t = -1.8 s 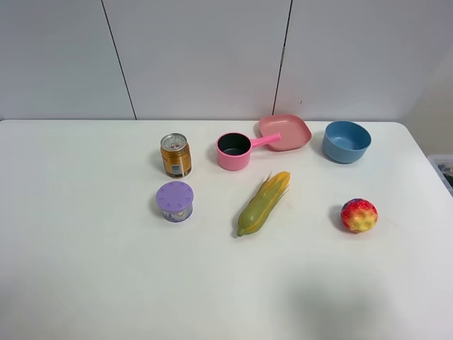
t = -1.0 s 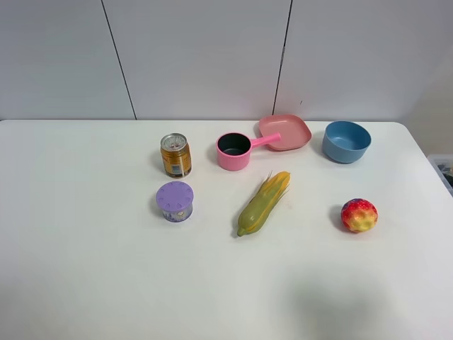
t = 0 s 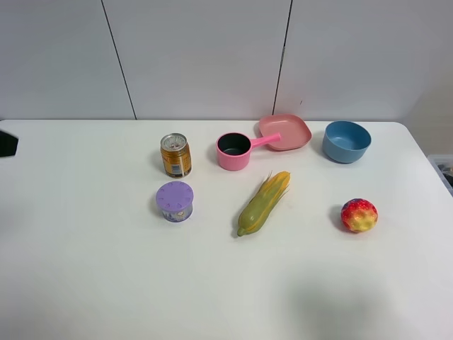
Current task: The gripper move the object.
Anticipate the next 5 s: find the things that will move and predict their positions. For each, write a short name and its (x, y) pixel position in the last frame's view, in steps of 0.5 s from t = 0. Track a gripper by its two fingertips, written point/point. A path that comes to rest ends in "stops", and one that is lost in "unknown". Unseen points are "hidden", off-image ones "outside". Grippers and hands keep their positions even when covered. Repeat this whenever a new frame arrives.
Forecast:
yellow corn cob with green husk: (263, 203) (263, 203) (263, 203) (263, 203) (263, 203) (263, 203) (260, 192) (252, 163) (245, 135) (135, 120) (90, 142)
black robot gripper: outside (125, 64)/(155, 77) (207, 117)/(243, 135) (244, 152)/(283, 171) (247, 175)/(283, 192) (248, 194)/(277, 208) (247, 192)/(270, 205) (239, 164)/(262, 178) (232, 136)/(255, 151) (123, 121)/(152, 131) (79, 144)/(107, 150)

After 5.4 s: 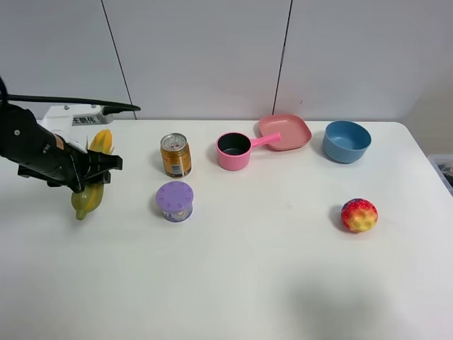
yellow corn cob with green husk: (93, 175) (108, 197) (110, 198) stops
black robot gripper: (81, 179)/(106, 183) (97, 200)/(121, 203) (79, 182)/(109, 186) (60, 163)/(97, 168) (51, 153)/(91, 159) outside outside outside outside outside outside

